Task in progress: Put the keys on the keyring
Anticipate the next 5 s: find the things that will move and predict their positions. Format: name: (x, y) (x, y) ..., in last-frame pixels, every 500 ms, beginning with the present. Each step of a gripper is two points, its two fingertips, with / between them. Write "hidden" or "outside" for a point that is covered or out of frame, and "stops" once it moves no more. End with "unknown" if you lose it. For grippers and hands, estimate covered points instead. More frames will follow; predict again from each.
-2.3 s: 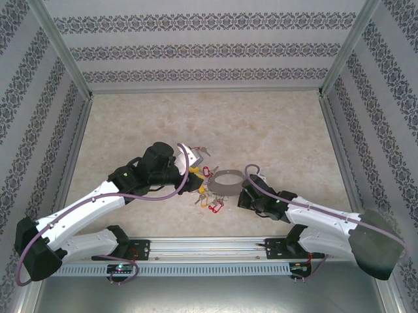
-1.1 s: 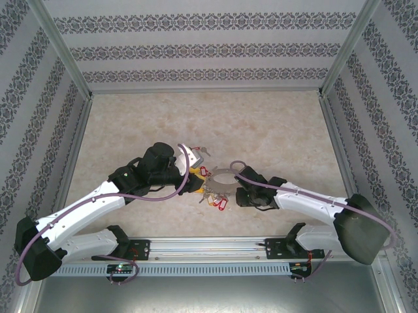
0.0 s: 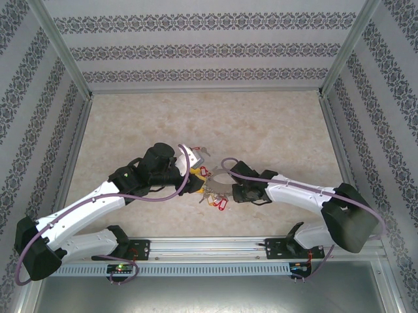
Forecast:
robot's right gripper: (238, 195)/(244, 194) (236, 194)/(244, 193) (235, 194)/(242, 193) (236, 191)/(242, 191) (237, 191)/(242, 191) (241, 192)/(242, 192) (245, 194)/(246, 194) (244, 194)/(244, 194) (243, 195)/(245, 195) (242, 196)/(244, 196) (240, 183)/(241, 183)

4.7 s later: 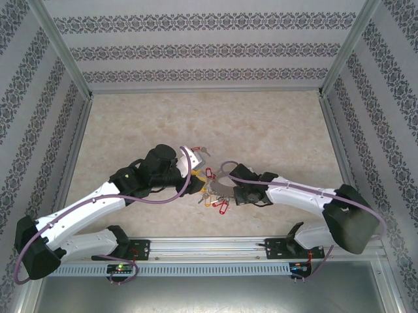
large metal keyring with tagged keys: (225, 188) (222, 184) (218, 183) (209, 185) (207, 188) (208, 188) (208, 187) (206, 189) (205, 192) (204, 194) (205, 195)
robot's right gripper: (243, 195)/(244, 195) (239, 177)/(239, 176) (215, 173)/(215, 173) (207, 170)/(207, 169) (205, 170)/(205, 170) (204, 170)/(204, 169) (204, 168)/(204, 167) (203, 168)/(203, 168) (201, 174)/(201, 173) (200, 177)/(200, 176) (201, 183)/(201, 175)

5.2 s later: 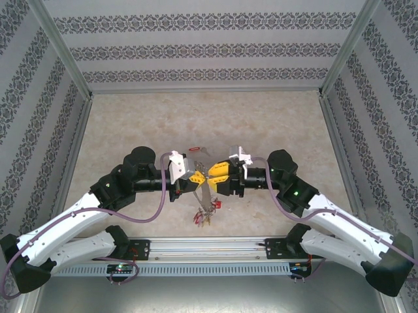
large metal keyring with tagged keys: (205, 196) (206, 195) (211, 188) (209, 194) (207, 195) (207, 194) (206, 192) (204, 189) (206, 189) (210, 191) (207, 186)
robot's right gripper: (208, 181)/(209, 173) (215, 186)/(217, 179) (211, 186)/(212, 180) (210, 185)/(211, 180) (210, 185)/(210, 184) (211, 185)/(211, 185) (210, 184)/(210, 183) (209, 182)/(209, 181) (209, 181)/(209, 181) (208, 183)/(209, 177) (215, 183)/(216, 174)

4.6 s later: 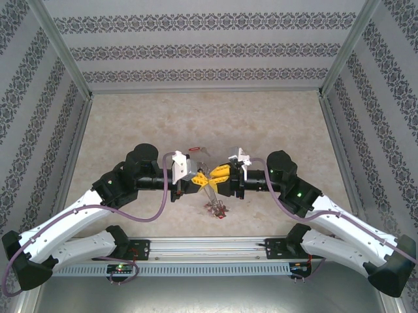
large metal keyring with tagged keys: (210, 191) (206, 185) (211, 195) (209, 194) (207, 194) (208, 193) (210, 193) (211, 193) (212, 197) stops
robot's left gripper: (208, 183)/(208, 183) (207, 180)/(207, 180) (208, 182)/(208, 182) (208, 182)/(208, 182) (208, 185)/(208, 185) (208, 185)/(208, 185) (205, 176)/(206, 190) (209, 182)/(209, 194) (212, 182)/(213, 195) (212, 182)/(213, 190) (212, 188)/(212, 194)
robot's right gripper: (209, 183)/(210, 176) (217, 183)/(219, 175) (216, 191)/(216, 188) (214, 193)/(215, 187) (211, 190)/(213, 184) (210, 187)/(210, 187) (212, 188)/(212, 187) stops

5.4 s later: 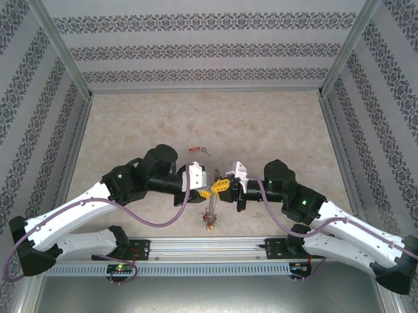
large metal keyring with tagged keys: (212, 200) (210, 203) (210, 201) (210, 203) (211, 202) (211, 201) (203, 195) (193, 188) (174, 170) (171, 173) (171, 172)
robot's left gripper: (211, 189)/(211, 195) (207, 195)/(207, 195) (209, 193)/(209, 193) (209, 193)/(209, 193) (211, 192)/(211, 194) (211, 191)/(211, 191) (206, 184)/(206, 184) (189, 174)/(189, 175) (171, 165)/(171, 165) stops
robot's right gripper: (212, 190)/(212, 190) (208, 195)/(209, 195) (210, 196)/(210, 192) (210, 193)/(210, 192) (211, 192)/(211, 192) (210, 195)/(211, 188) (226, 182)/(234, 166) (224, 145)/(236, 141) (195, 144)/(206, 138) (197, 153)/(205, 148) (198, 152)/(203, 148)

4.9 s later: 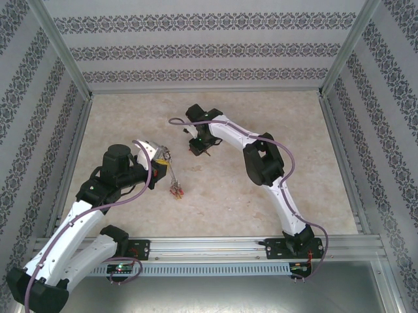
key with red tag: (200, 150) (201, 150) (198, 155) (199, 160) (210, 181) (218, 194) stops
robot's right gripper: (197, 152)/(204, 148) (201, 151)/(201, 150) (202, 158)/(202, 157) (199, 167)/(199, 167) (210, 185)/(210, 185) (221, 199)/(221, 199) (222, 195)/(230, 193) (220, 194)/(227, 191) (219, 197)/(226, 192) (219, 196)/(226, 192) (221, 196)/(223, 194)

